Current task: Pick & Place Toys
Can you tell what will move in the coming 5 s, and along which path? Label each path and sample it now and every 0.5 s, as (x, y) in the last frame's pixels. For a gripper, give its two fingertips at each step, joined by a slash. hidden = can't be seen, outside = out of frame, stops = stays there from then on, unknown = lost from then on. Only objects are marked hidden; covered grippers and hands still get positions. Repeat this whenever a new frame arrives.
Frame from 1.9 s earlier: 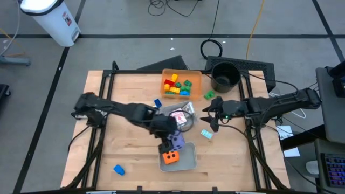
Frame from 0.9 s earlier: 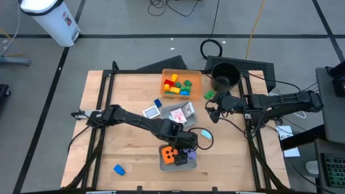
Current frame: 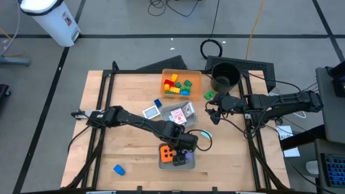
robot's left gripper: (179, 145)/(181, 158) (181, 145)/(183, 158) (181, 149)/(182, 161) (182, 145)/(184, 159) (182, 146)/(183, 160) (183, 133)/(187, 148) (159, 103)/(165, 119) (154, 99)/(159, 113) (147, 93)/(153, 104) (148, 92)/(155, 101) (147, 92)/(155, 100)
robot's right gripper: (205, 110)/(209, 104) (206, 110)/(210, 104) (206, 110)/(210, 104) (206, 110)/(210, 104) (206, 112)/(210, 105) (204, 111)/(208, 105) (205, 109)/(209, 103) (205, 105)/(209, 99) (204, 96)/(209, 92) (205, 86)/(210, 84) (205, 86)/(210, 83)

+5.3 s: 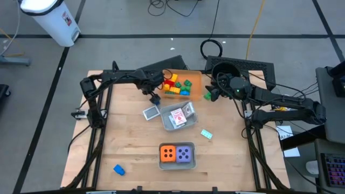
small dark blue brick: (157, 102) (151, 99) (151, 99) (152, 99) (152, 99) (152, 99) (151, 99) (154, 97) (161, 92) (169, 88) (175, 87)
robot's left gripper: (145, 90)/(153, 99) (134, 88)/(142, 97) (145, 92)/(146, 101) (151, 95)/(150, 104) (154, 92)/(152, 101) (152, 95)/(149, 104) (150, 96)/(148, 103) (149, 98)/(149, 102) (148, 98)/(149, 101) (165, 88)/(166, 91) (175, 90)/(174, 94)
robot's right gripper: (205, 86)/(210, 83) (205, 86)/(210, 83) (205, 86)/(210, 83) (206, 87)/(211, 83) (206, 87)/(211, 83) (206, 87)/(211, 83) (206, 87)/(211, 83) (206, 87)/(211, 83) (205, 86)/(210, 82) (195, 83)/(198, 78) (184, 88)/(184, 82)

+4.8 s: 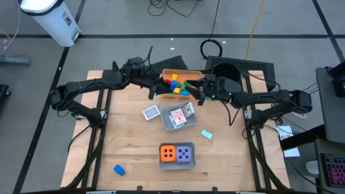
small dark blue brick: (173, 85) (177, 91) (184, 91) (187, 90) (187, 82) (188, 74) (188, 68) hidden hidden hidden hidden
robot's left gripper: (173, 88)/(173, 91) (177, 94)/(177, 97) (184, 94)/(184, 97) (187, 95)/(186, 98) (186, 92)/(186, 95) (183, 84)/(181, 88) (168, 74)/(166, 77) (166, 75)/(163, 78) (167, 77)/(164, 80) (168, 75)/(165, 79) (168, 74)/(166, 78)
robot's right gripper: (185, 86)/(187, 81) (184, 90)/(184, 84) (183, 92)/(183, 87) (183, 91)/(183, 87) (183, 89)/(183, 86) (179, 82)/(180, 79) (182, 68)/(184, 66) (183, 85)/(185, 82) (190, 87)/(191, 83) (192, 92)/(193, 88) (191, 92)/(192, 87)

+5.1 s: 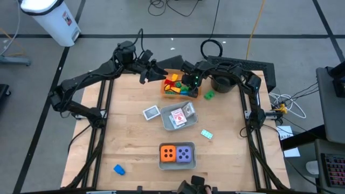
bright blue block: (119, 170) (119, 170) (119, 170) (119, 170) (119, 170) (119, 170) (119, 170) (120, 170) (121, 171) (121, 173) (131, 161)
robot's left gripper: (168, 74)/(166, 78) (166, 73)/(163, 77) (145, 80)/(144, 84) (138, 97)/(140, 102) (138, 116)/(141, 121) (123, 150)/(128, 153) (113, 158)/(119, 162) (114, 162)/(119, 167) (117, 169)/(122, 172) (118, 170)/(121, 172) (126, 174)/(126, 174)
robot's right gripper: (191, 92)/(192, 87) (188, 85)/(189, 78) (182, 71)/(186, 65) (184, 108)/(185, 101) (189, 124)/(189, 117) (193, 135)/(193, 127) (196, 145)/(195, 137) (195, 145)/(195, 137) (195, 145)/(195, 137) (195, 145)/(195, 137) (193, 142)/(192, 134)

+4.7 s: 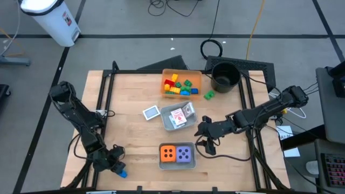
bright blue block: (122, 173) (137, 153) (154, 132) (175, 125) (183, 123) (184, 122) (184, 120) (185, 107) (189, 79) (186, 72) (187, 71)
robot's left gripper: (120, 172)/(121, 173) (135, 165)/(135, 165) (153, 131)/(153, 131) (174, 124)/(174, 124) (182, 125)/(182, 125) (182, 124)/(182, 124) (182, 122)/(182, 123) (183, 111)/(182, 112) (178, 81)/(174, 84) (168, 70)/(164, 72) (167, 74)/(163, 76)
robot's right gripper: (195, 145)/(195, 137) (187, 141)/(186, 133) (181, 136)/(180, 126) (177, 132)/(177, 119) (177, 128)/(178, 116) (178, 124)/(180, 116) (180, 124)/(181, 117) (179, 114)/(181, 107) (186, 75)/(189, 70) (184, 70)/(186, 66) (184, 76)/(185, 73)

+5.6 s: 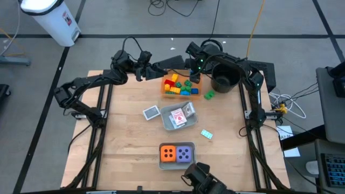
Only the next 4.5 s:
bright blue block: (192, 73) hidden (194, 83) stops
robot's left gripper: (167, 74)/(163, 76) (167, 74)/(163, 76) (167, 74)/(163, 76) (168, 76)/(164, 78) (168, 77)/(164, 78) (167, 81)/(163, 82) (167, 108)/(165, 110) (147, 109)/(149, 116) (148, 113)/(152, 119) (145, 111)/(149, 119)
robot's right gripper: (192, 78)/(193, 75) (195, 84)/(195, 81) (193, 87)/(194, 83) (193, 87)/(194, 83) (193, 86)/(195, 80) (184, 71)/(187, 66) (178, 86)/(181, 81) (183, 101)/(185, 96) (185, 117)/(185, 110) (185, 118)/(186, 111)

